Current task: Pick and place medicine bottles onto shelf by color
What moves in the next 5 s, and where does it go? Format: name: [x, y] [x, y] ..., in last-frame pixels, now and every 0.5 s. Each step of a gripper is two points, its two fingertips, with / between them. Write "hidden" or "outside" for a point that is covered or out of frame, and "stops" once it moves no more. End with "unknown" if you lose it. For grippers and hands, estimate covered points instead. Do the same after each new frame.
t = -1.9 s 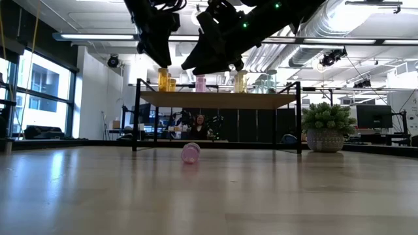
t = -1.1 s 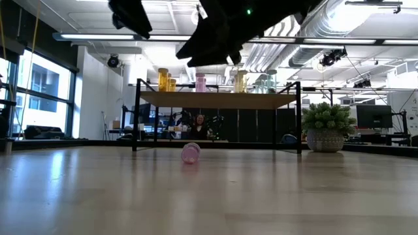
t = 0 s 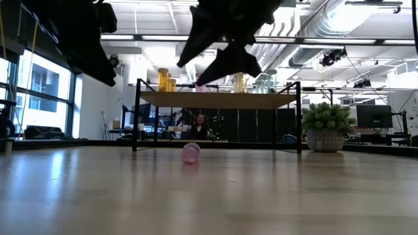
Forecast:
pink medicine bottle: [191, 153] [191, 153] [191, 153] [191, 154] [191, 151] [184, 130] [173, 88] [163, 43] [157, 22] [153, 16] [152, 16]
robot's left gripper: [116, 85]/[117, 79] [115, 85]/[115, 80] [114, 90]/[112, 86] [112, 93]/[112, 90] [113, 93]/[113, 90] [110, 93]/[107, 90] [122, 68]/[116, 62] [131, 39]/[123, 30] [143, 17]/outside [154, 25]/[142, 5] [154, 23]/[145, 7]
robot's right gripper: [181, 65]/[197, 83] outside [171, 69]/[196, 85] [175, 132]/[203, 140] [186, 159]/[208, 163] [188, 148]/[198, 150] [173, 92]/[182, 95] [162, 45]/[169, 50] [160, 26]/[166, 31] [155, 20]/[161, 26] [154, 20]/[160, 26]

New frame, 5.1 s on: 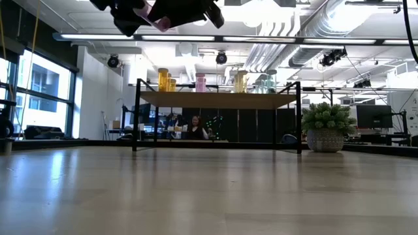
pink medicine bottle: [152, 16] [151, 15] [148, 27] [152, 31] [167, 31] [183, 44] [193, 54] [194, 61] [196, 70] [199, 80] [199, 78]
robot's left gripper: [154, 24]/[146, 10] [154, 21]/[148, 12] [152, 25]/[147, 17] [150, 42]/[147, 38] [164, 31]/[163, 29] [183, 42]/[182, 40] [192, 55]/[189, 54] [194, 61]/[192, 59] [197, 69]/[195, 68] [197, 78]/[195, 78] [194, 78]/[192, 78]
robot's right gripper: [153, 19]/[159, 25] [152, 19]/[158, 25] [151, 17]/[162, 28] [186, 0]/[198, 9] [212, 17]/[222, 21] [236, 31]/[246, 33] [241, 36]/[250, 38] [246, 41]/[256, 40] [251, 47]/[261, 46] stops

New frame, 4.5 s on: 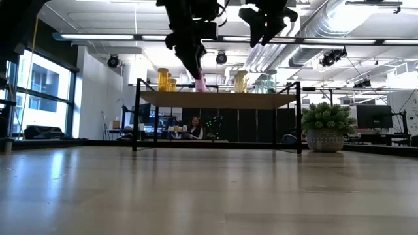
pink medicine bottle: [199, 80] [199, 78] [198, 75] [194, 71] [190, 68] [191, 72] [192, 77] [194, 80] stops
robot's left gripper: [197, 78]/[195, 78] [194, 78]/[192, 78] [191, 75]/[189, 75] [188, 63]/[186, 62] [186, 67]/[183, 67] [189, 76]/[186, 76] stops

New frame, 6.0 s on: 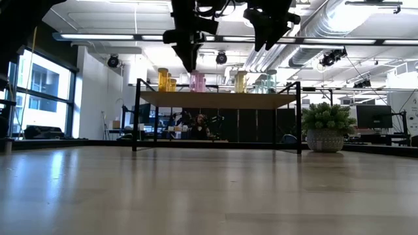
robot's left gripper: [191, 70]/[188, 71] [183, 68]/[180, 70] [180, 68]/[180, 71] [184, 70]/[184, 72] [184, 72]/[184, 74] [186, 73]/[186, 74] [187, 73]/[187, 74] [180, 70]/[180, 72] [177, 44]/[177, 42] [157, 37]/[157, 34] [126, 55]/[124, 50]
robot's right gripper: [257, 52]/[266, 51] [258, 52]/[267, 51] [258, 53]/[267, 51] [258, 53]/[267, 51] [258, 53]/[267, 52] [258, 53]/[267, 52] [258, 53]/[267, 52] [261, 54]/[270, 52] [265, 49]/[270, 47] [279, 63]/[281, 65] [289, 45]/[286, 54]

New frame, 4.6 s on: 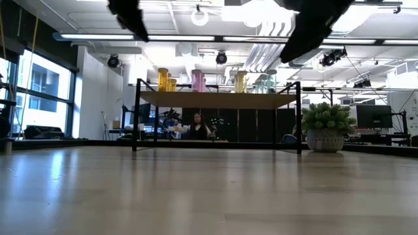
robot's left gripper: [150, 40]/[149, 37] [123, 56]/[121, 51] [112, 70]/[108, 65] [109, 72]/[104, 67] [108, 63]/[103, 58] stops
robot's right gripper: [280, 59]/[282, 63] [293, 45]/[290, 55] [305, 49]/[299, 60] [316, 58]/[309, 68] [326, 61]/[318, 69] [326, 63]/[319, 75] stops

